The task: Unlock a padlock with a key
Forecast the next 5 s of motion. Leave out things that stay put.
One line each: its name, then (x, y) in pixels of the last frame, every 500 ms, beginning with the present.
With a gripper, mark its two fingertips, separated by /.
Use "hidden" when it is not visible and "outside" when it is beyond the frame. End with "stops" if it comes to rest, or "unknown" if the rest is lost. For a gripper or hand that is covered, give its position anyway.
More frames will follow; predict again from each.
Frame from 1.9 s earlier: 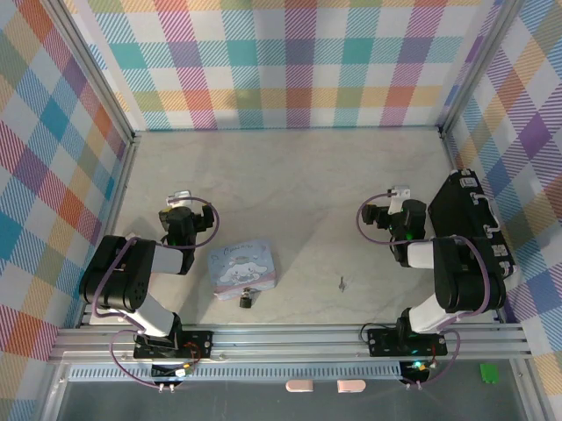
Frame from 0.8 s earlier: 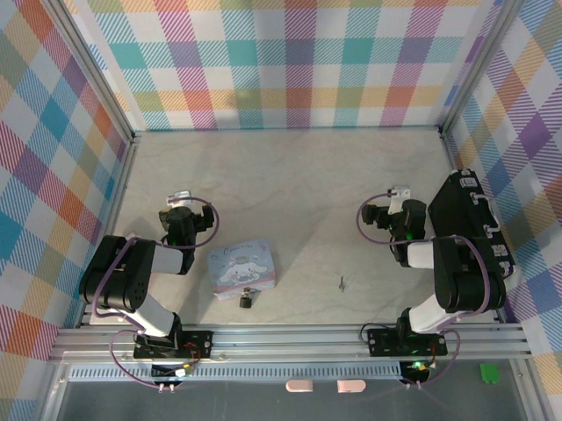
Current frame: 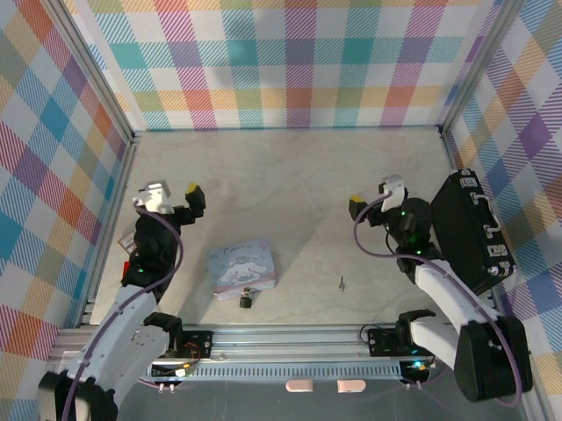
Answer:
small silver key: (342, 284) (342, 284) (342, 284) (342, 284) (342, 284) hidden hidden (332, 260) (315, 255) (296, 250) (282, 247)
robot's left gripper: (155, 190)/(190, 184) (143, 222)/(174, 205) (187, 242)/(216, 235) (211, 251)/(240, 247) (216, 250)/(244, 246) (212, 248)/(241, 244) (212, 249)/(241, 244) (212, 248)/(241, 244) (227, 241)/(252, 239) (258, 236)/(275, 237) (267, 234)/(277, 233)
robot's right gripper: (356, 195)/(387, 186) (374, 195)/(403, 201) (343, 255)/(371, 261) (343, 269)/(370, 278) (339, 279)/(360, 285) (339, 286)/(348, 288) (341, 285)/(346, 286) (341, 275)/(341, 275) (323, 256)/(323, 256) (300, 256)/(300, 255) (286, 248)/(287, 248)

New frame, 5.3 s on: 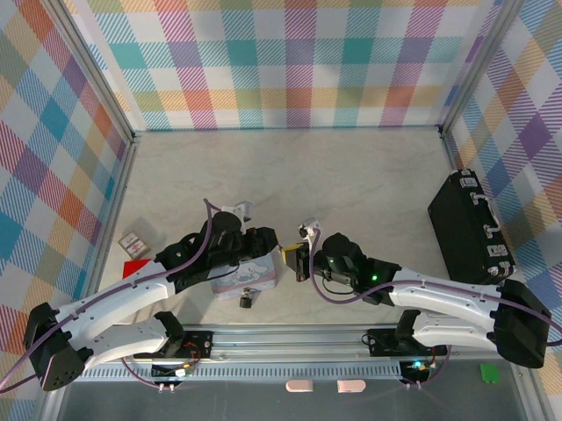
small silver key: (279, 246) (276, 246) (274, 250) hidden hidden hidden hidden hidden hidden hidden (306, 238)
robot's left gripper: (268, 234)/(276, 233) (270, 234)/(275, 233) (267, 233)/(267, 232) (244, 226)/(245, 226) (248, 228)/(248, 228) (250, 227)/(251, 227) (250, 227)/(251, 227) (250, 227)/(251, 227) (250, 227)/(251, 227) (224, 216)/(250, 209) (201, 229)/(235, 230)
robot's right gripper: (284, 248)/(285, 248) (281, 247)/(281, 247) (279, 246)/(286, 241) (275, 245)/(285, 233) (258, 249)/(265, 238) (255, 244)/(262, 235) (257, 239)/(262, 233) (259, 238)/(262, 234) (260, 236)/(262, 234) (273, 230)/(273, 229) (312, 238)/(312, 238)

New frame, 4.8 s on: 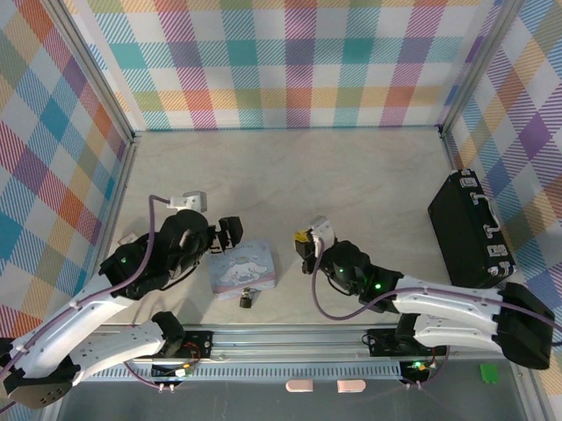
small silver key: (295, 232) (322, 246) (320, 250) (322, 252) (325, 254) (327, 255) (329, 257) stops
small black padlock: (246, 300) (246, 300) (246, 300) (251, 297) (256, 290) (263, 273) (270, 256) (276, 242) hidden hidden hidden
light blue cartoon tin box: (241, 268) (241, 268) (241, 268) (246, 264) (251, 258) (258, 243) (265, 228) (270, 217) stops
robot's left gripper: (201, 220)/(233, 218) (207, 255)/(241, 260) (201, 287)/(234, 296) (212, 285)/(242, 292) (224, 271)/(250, 278) (243, 235)/(266, 241) (237, 232)/(262, 235) (265, 244)/(286, 247) (266, 246)/(284, 246) (270, 242)/(284, 241) (275, 237)/(286, 237)
robot's right gripper: (297, 232)/(297, 232) (324, 248)/(324, 248) (322, 253)/(322, 253) (325, 256)/(325, 256) (326, 256)/(326, 256) (330, 258)/(330, 258) (335, 260)/(335, 260) (332, 261)/(332, 261) stops

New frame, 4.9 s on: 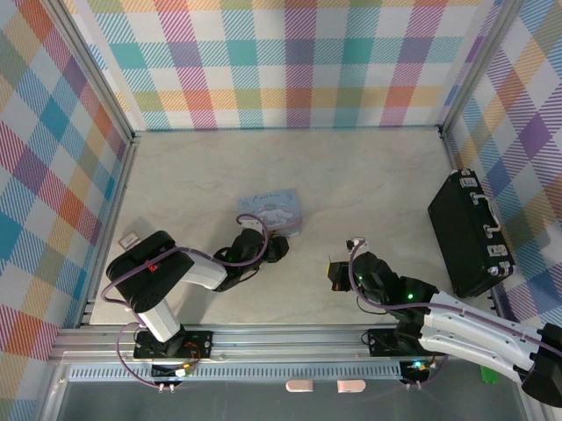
small silver key: (329, 260) (329, 260) (330, 261) (331, 262) (329, 264) (319, 265) (309, 263) (305, 258) (301, 254) (298, 250) (298, 248)
robot's left gripper: (274, 238)/(286, 237) (275, 237)/(284, 236) (277, 238)/(282, 237) (276, 238)/(280, 238) (278, 239)/(282, 239) (278, 240)/(281, 240) (282, 241)/(284, 240) (284, 236)/(286, 236) (288, 234)/(290, 234) stops
robot's right gripper: (330, 264)/(330, 264) (330, 264)/(330, 264) (331, 263)/(331, 263) (332, 266)/(333, 266) (329, 269)/(329, 269) (322, 270)/(323, 270) (307, 267)/(307, 267) (302, 264)/(302, 264) (300, 257)/(301, 257) (301, 250)/(301, 250) (299, 249)/(300, 249)

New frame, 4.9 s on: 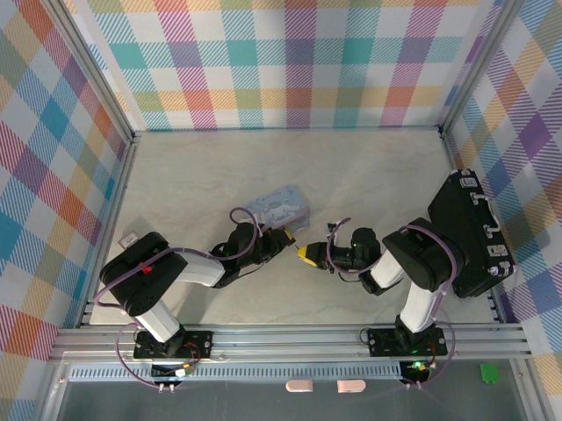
small silver key: (298, 248) (299, 247) (298, 246) (298, 243) (299, 241) (299, 240) (300, 238) stops
robot's right gripper: (299, 250)/(299, 250) (301, 249)/(301, 249) (300, 248)/(300, 248) (299, 245)/(299, 245) (301, 241)/(301, 241) (302, 239)/(302, 239) stops

